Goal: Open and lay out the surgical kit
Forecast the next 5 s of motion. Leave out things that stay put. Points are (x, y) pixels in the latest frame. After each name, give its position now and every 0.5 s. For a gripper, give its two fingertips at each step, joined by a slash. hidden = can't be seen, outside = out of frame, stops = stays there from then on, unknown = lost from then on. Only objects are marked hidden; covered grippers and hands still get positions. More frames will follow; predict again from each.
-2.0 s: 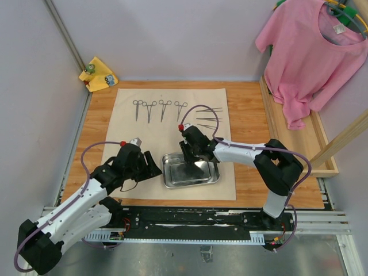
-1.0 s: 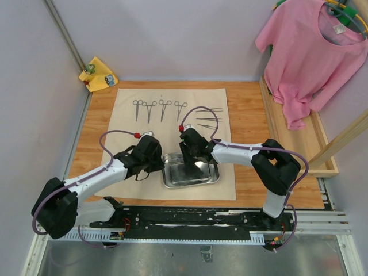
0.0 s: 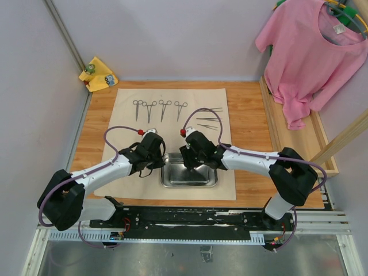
robot's left gripper: (162, 163)/(163, 163) (163, 163)/(163, 163) (164, 162)/(165, 162) (165, 162)/(166, 161) (165, 161)/(166, 161) (165, 162)/(166, 161) (165, 161)/(166, 161) (159, 159)/(171, 158) (145, 148)/(163, 143) (139, 139)/(156, 135) (139, 141)/(156, 137)
robot's right gripper: (185, 164)/(192, 160) (193, 158)/(196, 157) (196, 160)/(205, 158) (184, 164)/(191, 161) (183, 170)/(190, 167) (181, 166)/(187, 160) (182, 168)/(189, 161) (180, 170)/(188, 157) (188, 159)/(199, 145) (181, 169)/(186, 160) (179, 170)/(183, 162)

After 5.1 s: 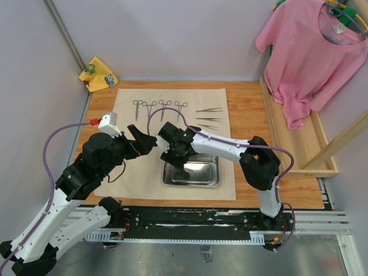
robot's right gripper: (178, 169)/(182, 162) (179, 171)/(182, 164) (180, 171)/(182, 166) (180, 170)/(182, 164) (181, 169)/(183, 163) stops

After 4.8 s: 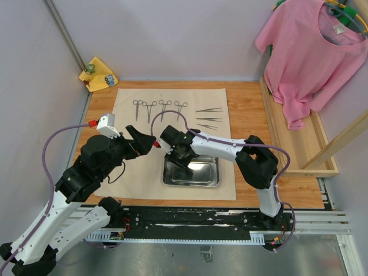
thin metal scalpel handle: (183, 166) (183, 166) (183, 166) (183, 167) (183, 167) (185, 167) (186, 166) (185, 161) (186, 137) (195, 133) (204, 134)
robot's right gripper: (183, 168)/(186, 163) (181, 168)/(184, 162) (180, 169)/(183, 164) (182, 171)/(183, 169) (184, 168)/(185, 167) (184, 167)/(185, 166) (185, 166)/(186, 165) (185, 162)/(186, 161) (183, 134)/(184, 133) (196, 131)/(197, 130) (205, 133)/(205, 132)

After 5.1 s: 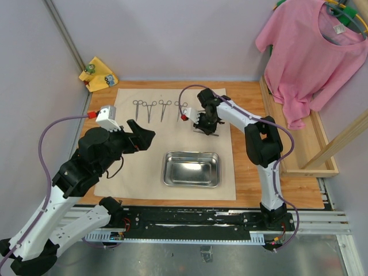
stainless steel tray: (191, 170) (191, 170) (191, 170) (191, 170) (191, 170) (189, 170) (183, 170) (183, 169) (183, 169) (180, 171) (180, 172)
robot's left gripper: (135, 134)/(154, 131) (134, 134)/(153, 131) (133, 133)/(152, 130) (131, 133)/(151, 130) (138, 146)/(157, 143) (134, 145)/(152, 141) stops
robot's right gripper: (207, 134)/(207, 133) (207, 135)/(207, 133) (206, 136)/(209, 125) (196, 129)/(204, 119) (188, 156)/(194, 147) (192, 156)/(194, 151) (186, 155)/(187, 153) (189, 150)/(189, 148) (189, 149)/(189, 148) (185, 156)/(186, 155) (189, 161)/(189, 161)

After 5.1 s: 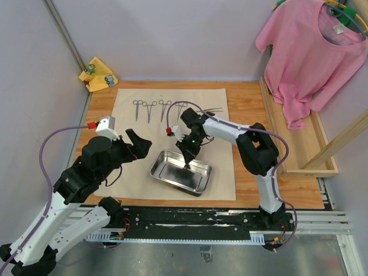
robot's right gripper: (186, 163)/(187, 163) (190, 163)/(190, 163) (192, 159)/(192, 158) (187, 165)/(187, 164) (191, 163)/(191, 163) (192, 159)/(193, 158) (192, 158)/(193, 158) (192, 161)/(195, 156) (191, 160)/(195, 153) (192, 158)/(195, 152) (193, 157)/(196, 151)

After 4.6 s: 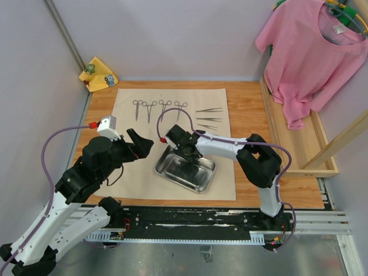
robot's left gripper: (134, 144)/(152, 141) (134, 144)/(152, 141) (134, 144)/(152, 141) (134, 144)/(152, 141) (134, 144)/(152, 141) (135, 146)/(153, 142) (147, 160)/(162, 157) (151, 160)/(165, 157) (153, 157)/(164, 155) (155, 158)/(166, 157) (160, 161)/(165, 160)
robot's right gripper: (192, 157)/(195, 151) (193, 157)/(196, 150) (194, 155)/(197, 148) (192, 154)/(196, 147) (189, 159)/(195, 146) (180, 160)/(186, 151) (185, 162)/(191, 155) (189, 163)/(196, 157) (189, 161)/(196, 157) (190, 160)/(197, 156) (189, 161)/(194, 158)

